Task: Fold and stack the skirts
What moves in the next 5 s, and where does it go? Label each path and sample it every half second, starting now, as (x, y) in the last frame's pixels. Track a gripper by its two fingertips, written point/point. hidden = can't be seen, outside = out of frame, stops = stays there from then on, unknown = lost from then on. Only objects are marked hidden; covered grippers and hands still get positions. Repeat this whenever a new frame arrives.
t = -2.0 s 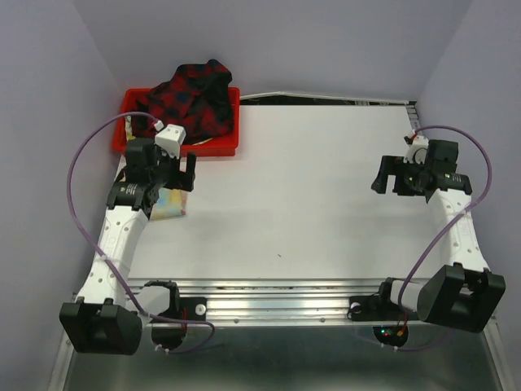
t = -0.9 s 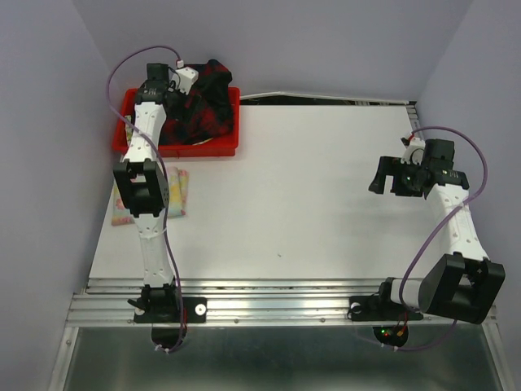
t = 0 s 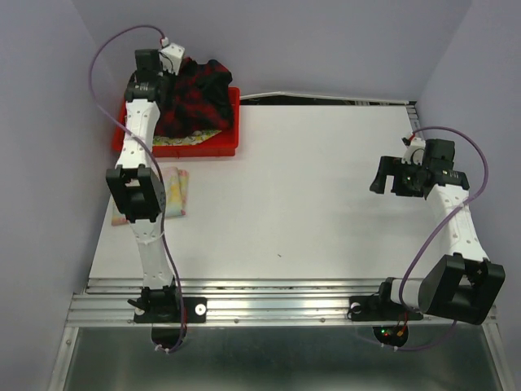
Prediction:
red and black plaid skirt: (193, 99) (173, 95) (281, 191) (289, 199) (290, 200) (290, 200) (278, 192) (268, 188) (265, 188) (266, 187) (270, 190)
robot's left gripper: (167, 92)/(167, 92) (186, 17)/(186, 17) (269, 114)/(269, 114) (269, 121)/(286, 128) (311, 117)/(323, 142) (318, 159)/(319, 180) (294, 138)/(294, 138) (251, 137)/(251, 137) (255, 142)/(255, 142) (250, 149)/(250, 149) (249, 158)/(249, 158)
robot's right gripper: (371, 187)/(396, 190) (369, 185)/(393, 188) (367, 177)/(390, 177) (365, 194)/(387, 193) (369, 205)/(382, 208) (363, 215)/(374, 220) (352, 213)/(361, 219) (342, 190)/(347, 199) (330, 183)/(330, 197) (319, 190)/(319, 191) (345, 153)/(345, 153)

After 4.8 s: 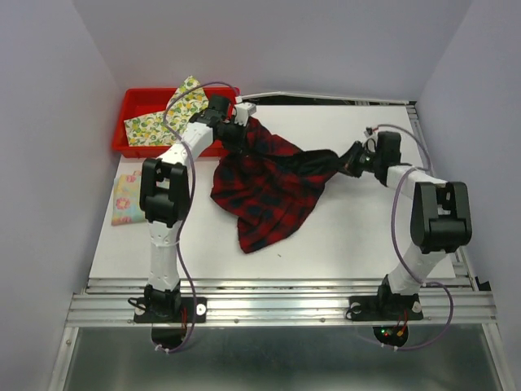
red and black plaid skirt: (271, 184) (269, 198) (268, 204) (267, 204) (267, 204) (267, 204) (267, 204) (275, 201) (288, 193) (294, 187) (283, 196)
robot's left gripper: (249, 153)/(249, 153) (254, 184)/(254, 184) (240, 200)/(240, 200) (238, 201)/(238, 201) (238, 201)/(238, 201) (239, 202)/(239, 202) (239, 202)/(239, 202) (238, 180)/(238, 180) (239, 149)/(239, 149) (251, 186)/(251, 186) (238, 200)/(238, 200)
robot's right gripper: (328, 167)/(329, 167) (352, 183)/(352, 182) (327, 191)/(337, 180) (339, 175)/(357, 166) (336, 195)/(343, 194) (329, 196)/(334, 196) (328, 197)/(328, 197) (363, 167)/(363, 167) (379, 135)/(379, 135) (354, 181)/(354, 181) (356, 168)/(356, 168)

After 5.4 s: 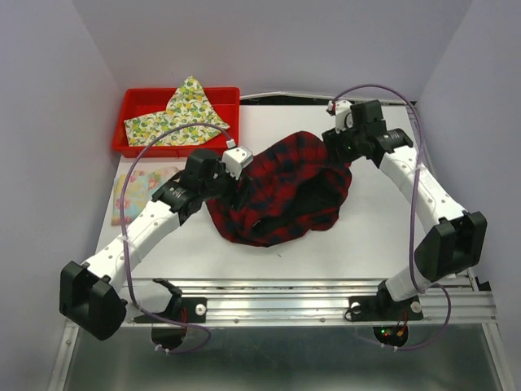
red and black plaid skirt: (281, 191) (280, 191) (278, 191) (277, 191) (278, 188) (275, 185) (277, 184) (282, 180) stops
robot's left gripper: (236, 186)/(251, 199) (271, 179)/(283, 194) (305, 153)/(315, 168) (305, 162)/(314, 177) (298, 149)/(298, 149) (293, 141)/(293, 141) (292, 144)/(292, 144) (284, 136)/(284, 136) (259, 142)/(267, 152) (260, 149)/(268, 160) (256, 145)/(257, 166)
robot's right gripper: (332, 158)/(347, 151) (353, 197)/(361, 197) (340, 200)/(344, 200) (337, 197)/(337, 197) (349, 181)/(352, 181) (331, 188)/(340, 186) (317, 192)/(320, 191) (347, 167)/(347, 167) (329, 182)/(345, 178) (333, 201)/(348, 197) (330, 204)/(343, 201)

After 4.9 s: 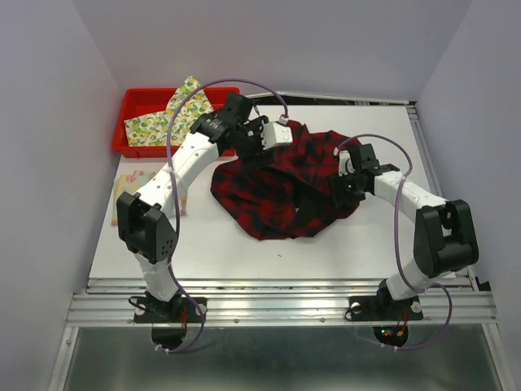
red and black plaid skirt: (285, 181) (285, 181) (285, 179) (278, 168) (276, 167) (274, 164) (274, 163) (275, 160) (298, 138) (294, 148) (296, 169)
robot's left gripper: (258, 142)/(261, 163) (267, 162)/(263, 181) (274, 134)/(274, 134) (250, 110)/(250, 110) (248, 111)/(248, 111) (247, 107)/(247, 107) (245, 106)/(245, 106) (242, 105)/(242, 105) (234, 82)/(234, 82) (237, 130)/(237, 130) (227, 81)/(227, 81)
robot's right gripper: (330, 205)/(343, 202) (329, 201)/(342, 198) (341, 194)/(359, 191) (337, 198)/(356, 186) (318, 212)/(331, 192) (310, 196)/(325, 180) (309, 192)/(322, 173) (317, 184)/(317, 184) (373, 105)/(373, 105) (392, 133)/(392, 133) (382, 100)/(382, 100)

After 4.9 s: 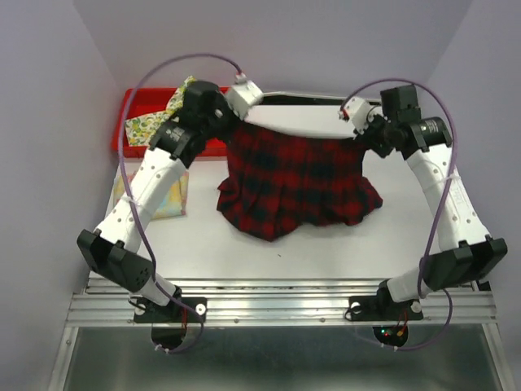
red and black plaid skirt: (294, 180) (302, 127) (302, 226) (286, 226) (284, 224) (289, 223) (309, 215) (281, 208) (280, 213) (274, 227) (279, 234)
robot's left gripper: (237, 123)/(237, 123) (228, 106)/(228, 106) (225, 155)/(225, 155) (235, 119)/(254, 135) (215, 143)/(229, 155) (230, 205)/(235, 210) (274, 162)/(282, 169) (243, 131)/(259, 142) (235, 185)/(248, 200) (241, 177)/(253, 189) (247, 204)/(255, 217)
robot's right gripper: (377, 142)/(377, 142) (398, 104)/(398, 104) (408, 148)/(409, 148) (376, 152)/(389, 130) (351, 169)/(361, 160) (341, 209)/(347, 202) (362, 237)/(369, 228) (306, 232)/(315, 228) (318, 199)/(328, 194) (322, 255)/(327, 246) (311, 182)/(318, 175)

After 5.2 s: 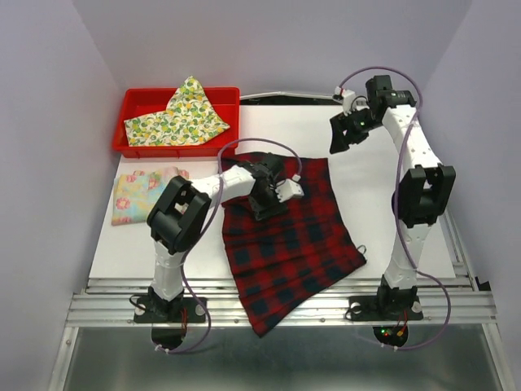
red and black plaid skirt: (284, 235) (298, 244) (298, 244) (296, 244) (294, 246) (292, 240) (297, 244) (305, 248) (305, 250) (305, 248) (304, 245)
robot's left gripper: (261, 208)/(266, 222) (275, 209)/(276, 228) (262, 133)/(269, 152) (266, 148)/(271, 167) (262, 169)/(264, 181) (262, 163)/(262, 163) (254, 178)/(258, 190) (242, 177)/(248, 197) (268, 176)/(270, 198) (270, 189)/(270, 189) (259, 134)/(259, 134)
robot's right gripper: (330, 153)/(342, 145) (331, 175)/(340, 164) (337, 182)/(337, 182) (330, 181)/(330, 180) (333, 175)/(333, 175) (335, 169)/(335, 169) (341, 176)/(341, 175) (350, 199)/(350, 199) (350, 198)/(350, 198) (350, 197)/(351, 197) (349, 162)/(349, 162)

